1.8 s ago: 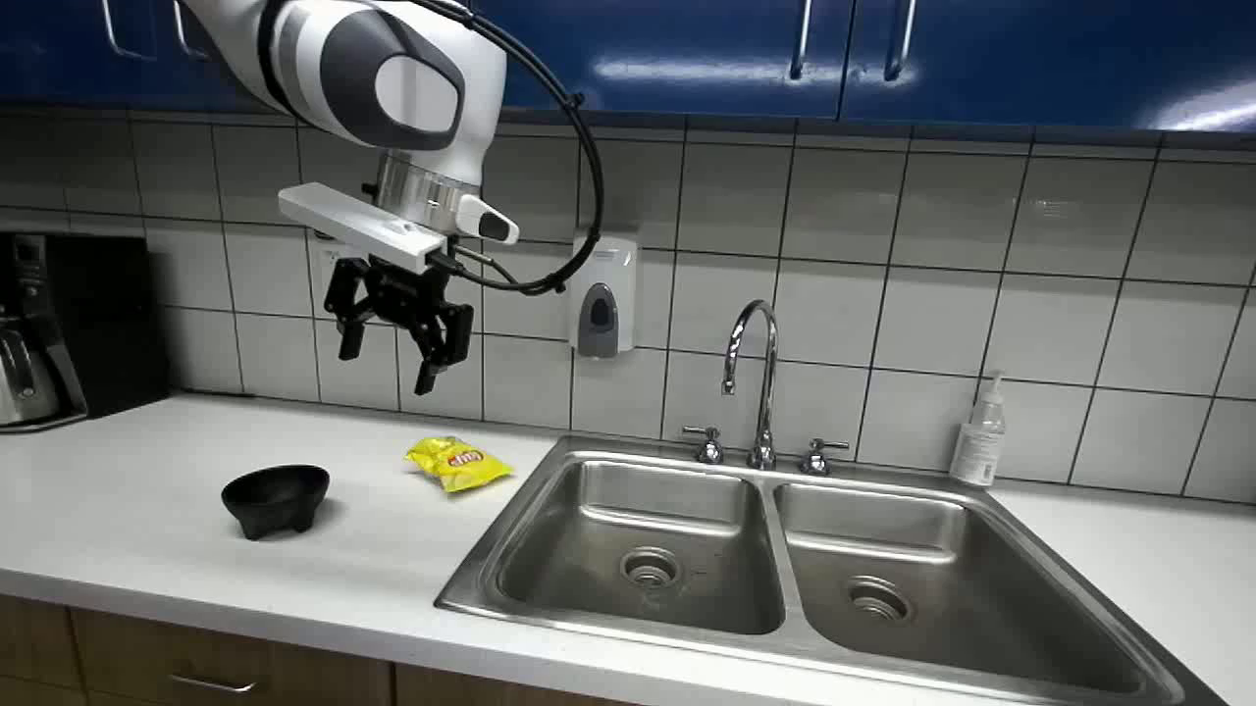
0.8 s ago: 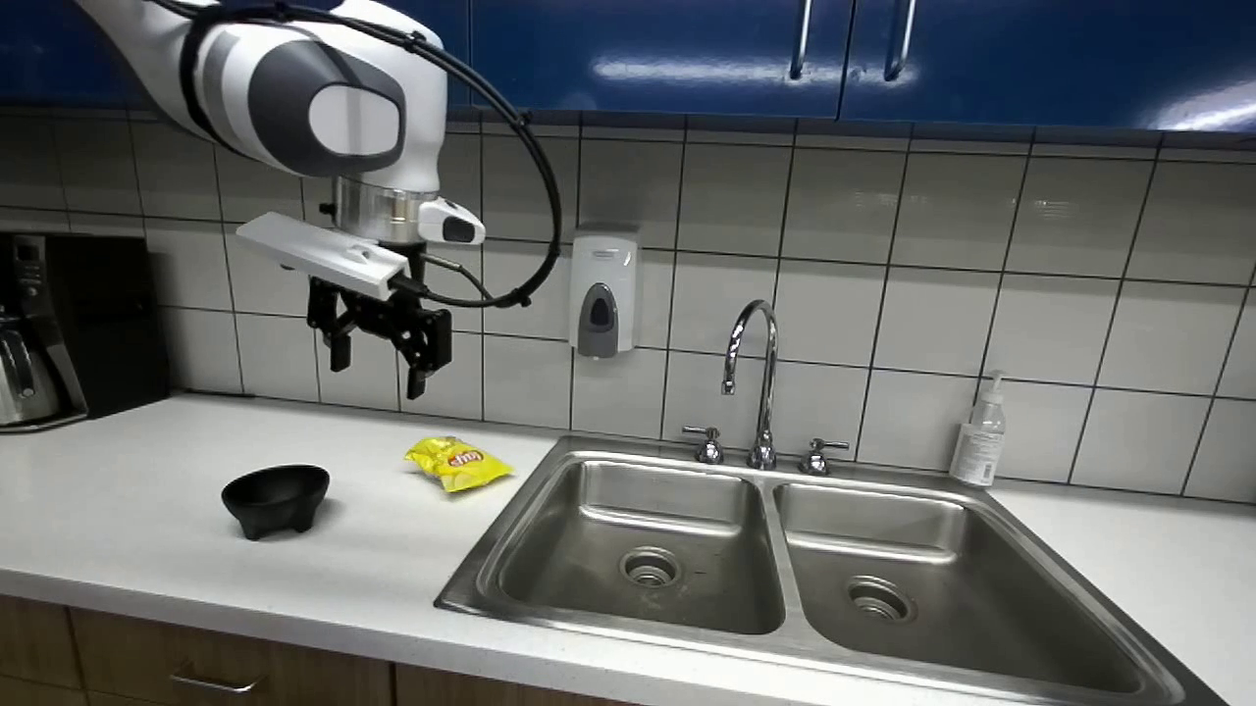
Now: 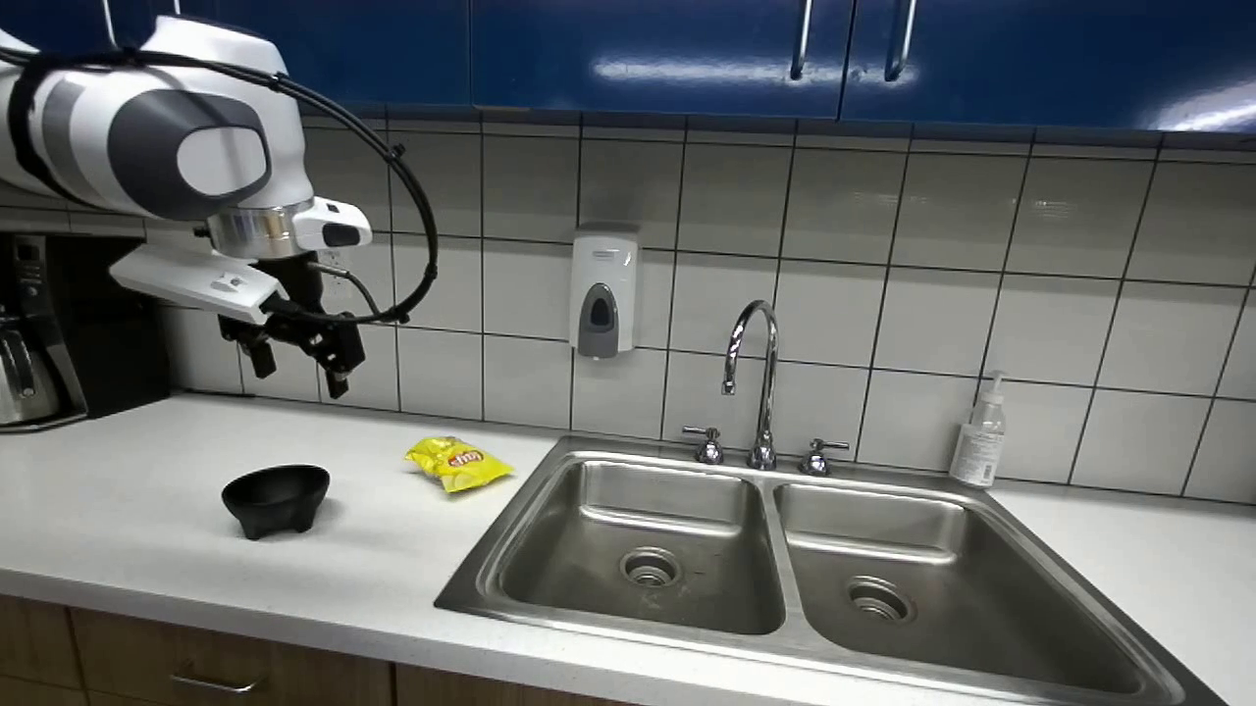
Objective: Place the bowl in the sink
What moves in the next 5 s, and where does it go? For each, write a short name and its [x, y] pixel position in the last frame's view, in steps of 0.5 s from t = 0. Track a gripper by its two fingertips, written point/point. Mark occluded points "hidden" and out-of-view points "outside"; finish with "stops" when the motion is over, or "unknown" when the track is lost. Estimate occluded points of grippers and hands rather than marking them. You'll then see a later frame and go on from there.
black bowl: [275, 500] [275, 500] [275, 500] [275, 500] [275, 500] [276, 499] [282, 495] [287, 491] [308, 477] [332, 461] [363, 443]
gripper: [339, 391]/[268, 375] [311, 420]/[243, 407] [320, 443]/[259, 432] [329, 453]/[275, 442] [336, 479]/[286, 469] [345, 498]/[297, 488] [336, 504]/[307, 496] [326, 495]/[320, 494] [332, 487]/[327, 485] [351, 465]/[347, 464] [393, 450]/[389, 449]

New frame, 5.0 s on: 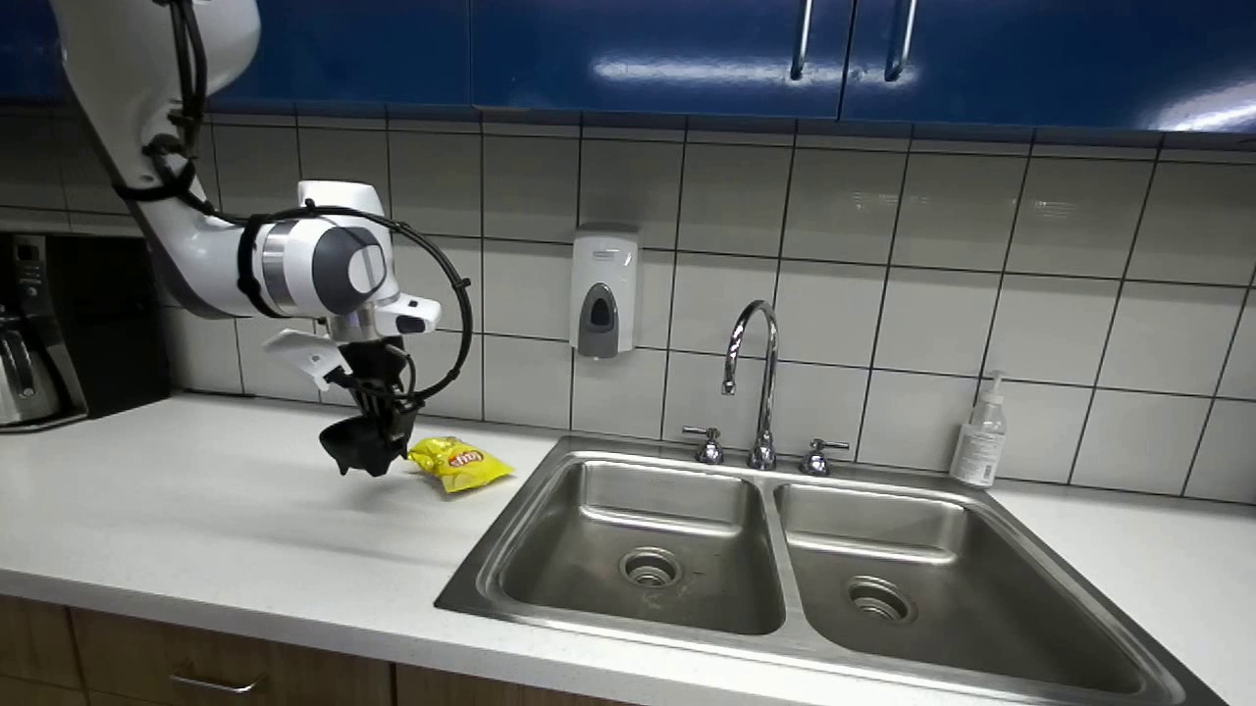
black bowl: [363, 443] [421, 437] [476, 434] [517, 453] [557, 472] [583, 499] [590, 528] [594, 547] [597, 562] [598, 567] [598, 573]
gripper: [393, 450]/[389, 449] [452, 447]/[449, 445] [504, 444]/[500, 442] [549, 459]/[546, 456] [587, 486]/[584, 483] [607, 519]/[604, 516] [612, 551]/[608, 547] [616, 569]/[613, 566] [619, 582]/[615, 579] [629, 586]/[609, 566] [642, 567]/[608, 536]

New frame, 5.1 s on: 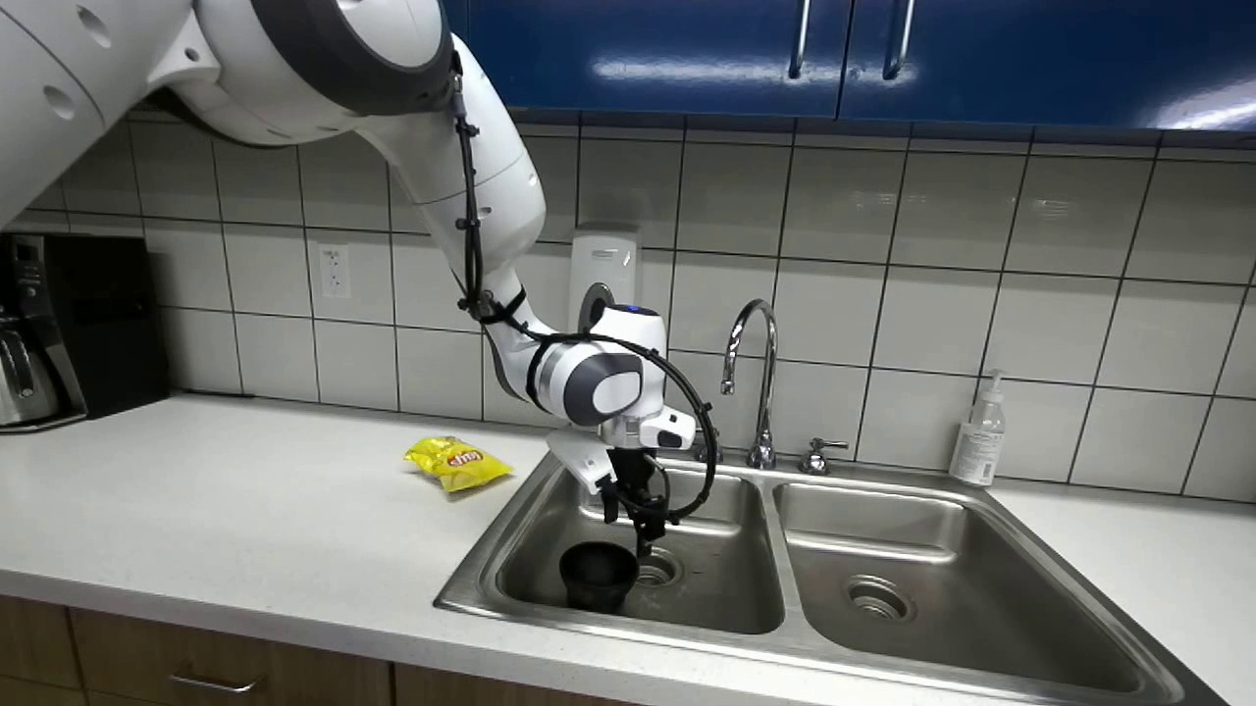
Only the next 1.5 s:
gripper: [644, 556]/[610, 526] [628, 523]/[593, 495] [590, 490]/[548, 464] [546, 465]/[492, 442]

